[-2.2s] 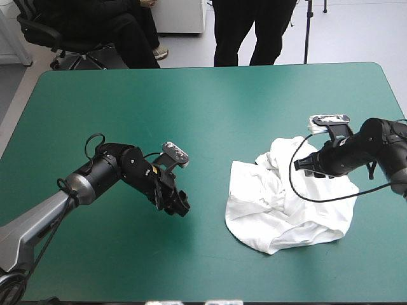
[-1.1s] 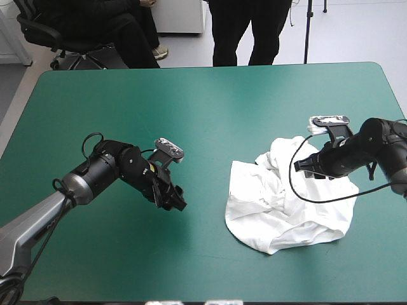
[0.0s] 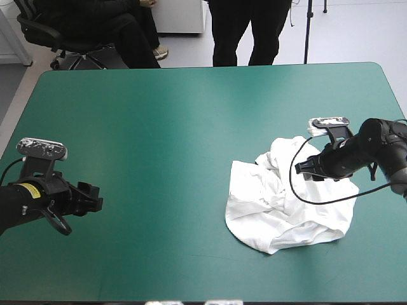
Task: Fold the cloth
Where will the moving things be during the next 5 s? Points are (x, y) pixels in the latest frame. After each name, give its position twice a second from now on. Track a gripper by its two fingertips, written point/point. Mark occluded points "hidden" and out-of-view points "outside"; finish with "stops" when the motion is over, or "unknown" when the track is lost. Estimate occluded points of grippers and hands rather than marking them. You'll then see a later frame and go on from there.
white T-shirt: (287, 200) (287, 200) (283, 201) (262, 206) (241, 210) (220, 215) (202, 219) stops
left gripper: (96, 189)/(84, 211) (96, 189)/(84, 211) (96, 189)/(83, 212) (96, 190)/(84, 211) (99, 188)/(87, 210) (102, 186)/(91, 208) (106, 185)/(97, 207) (117, 189)/(116, 207) (128, 193)/(135, 207) (138, 197)/(150, 207) (140, 202)/(147, 207)
right gripper: (307, 176)/(318, 180) (294, 181)/(301, 184) (278, 185)/(283, 187) (256, 188)/(260, 189) (244, 186)/(251, 188) (232, 183)/(241, 187) (225, 182)/(236, 186) (239, 184)/(251, 188) (254, 186)/(265, 190) (265, 187)/(276, 191) (261, 185)/(272, 190)

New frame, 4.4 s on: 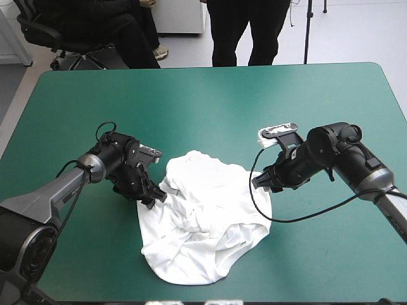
white T-shirt: (202, 219) (202, 219) (202, 219) (202, 219) (204, 212) (215, 179) (205, 170) (191, 167) (219, 184) stops
left gripper: (137, 196)/(151, 207) (139, 201)/(148, 207) (141, 205)/(145, 207) (141, 205)/(145, 207) (139, 193)/(143, 195) (131, 138)/(131, 141) outside outside (96, 37)/(96, 42) (142, 71)/(143, 75) (138, 74)/(136, 84)
right gripper: (265, 187)/(277, 191) (262, 186)/(273, 190) (257, 184)/(267, 189) (252, 187)/(260, 190) (262, 183)/(265, 185) (287, 138)/(289, 142) outside outside (302, 36)/(303, 42) (269, 72)/(271, 76) (275, 82)/(278, 85)

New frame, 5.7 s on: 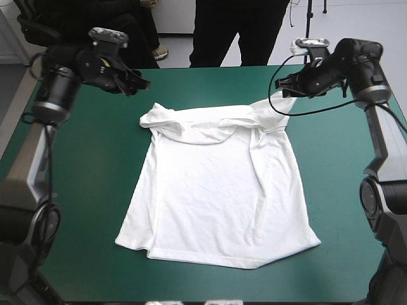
white T-shirt: (219, 185) (219, 185) (219, 185) (219, 185) (219, 185) (219, 185) (219, 185) (219, 184) (218, 167) (212, 130) (204, 120)
left gripper: (132, 78)/(127, 95) (101, 133)/(90, 154) (96, 184)/(93, 200) (104, 231)/(115, 240) (112, 236)/(118, 241) (119, 241)/(122, 242) (119, 241)/(122, 242) (122, 235)/(125, 236) (129, 186)/(131, 189) (123, 113)/(123, 118) outside
right gripper: (284, 94)/(288, 96) (309, 120)/(316, 137) (315, 142)/(325, 162) (313, 163)/(326, 178) (309, 180)/(321, 193) (305, 199)/(316, 209) (296, 234)/(303, 243) (299, 237)/(303, 240) (297, 193)/(300, 196) (300, 121)/(301, 126) outside

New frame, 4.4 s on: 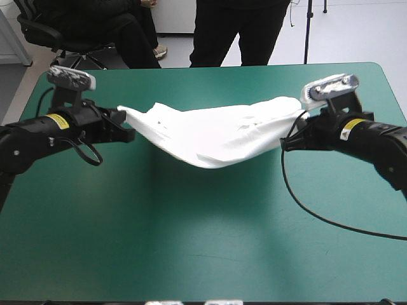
white T-shirt: (214, 132) (206, 123) (198, 114) (198, 99) (200, 50) (205, 80) (210, 131) (206, 176) (209, 182) stops
left gripper: (123, 113)/(123, 118) outside outside outside outside outside (124, 194)/(125, 198) (107, 241)/(107, 249) (109, 238)/(99, 262) (119, 182)/(114, 203) (122, 146)/(125, 161)
right gripper: (300, 121)/(301, 126) outside outside outside outside outside (294, 181)/(296, 186) (302, 237)/(305, 244) (299, 227)/(310, 250) (304, 190)/(314, 214) (308, 167)/(316, 191)

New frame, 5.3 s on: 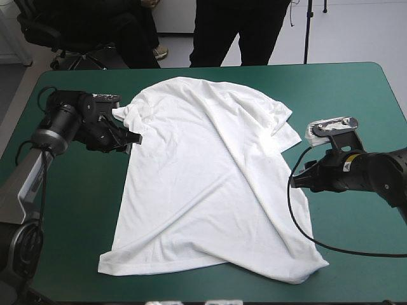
white T-shirt: (209, 182) (209, 182) (209, 182) (209, 182) (209, 182) (210, 182) (215, 174) (215, 155) (212, 131) (215, 92) (216, 99)
left gripper: (116, 141)/(128, 153) (120, 160)/(137, 162) (134, 163)/(139, 165) (135, 163)/(139, 165) (135, 163)/(139, 165) (135, 163)/(139, 165) (123, 130)/(125, 133) (102, 93)/(103, 97) (82, 66)/(82, 71) (102, 34)/(102, 40) (123, 76)/(124, 80)
right gripper: (307, 165)/(316, 190) (307, 165)/(316, 190) (304, 163)/(313, 187) (287, 162)/(303, 170) (274, 162)/(294, 159) (277, 167)/(287, 166) (288, 138)/(291, 140) (305, 101)/(307, 105) (323, 73)/(325, 78) (314, 44)/(316, 50) (297, 82)/(299, 86)

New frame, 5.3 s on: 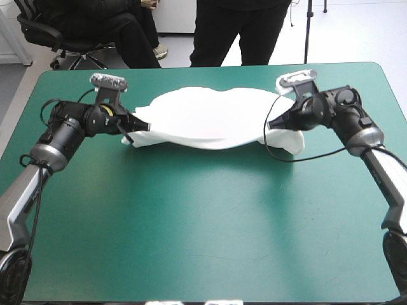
white T-shirt: (214, 121) (215, 154) (215, 177) (215, 180) stops
left gripper: (132, 125)/(133, 128) (113, 169)/(114, 174) (112, 200)/(110, 210) (115, 203)/(112, 221) (106, 196)/(113, 206) (97, 188)/(114, 190) (103, 191)/(112, 192) (121, 181)/(125, 182) (149, 184)/(152, 186) (152, 183)/(157, 187) (142, 172)/(147, 181)
right gripper: (287, 126)/(291, 128) (302, 190)/(306, 192) (302, 213)/(309, 220) (298, 200)/(307, 215) (304, 183)/(313, 201) (310, 166)/(319, 187) (312, 164)/(321, 186) (313, 164)/(322, 186) (313, 164)/(322, 186) (314, 165)/(324, 187) (317, 166)/(326, 188)

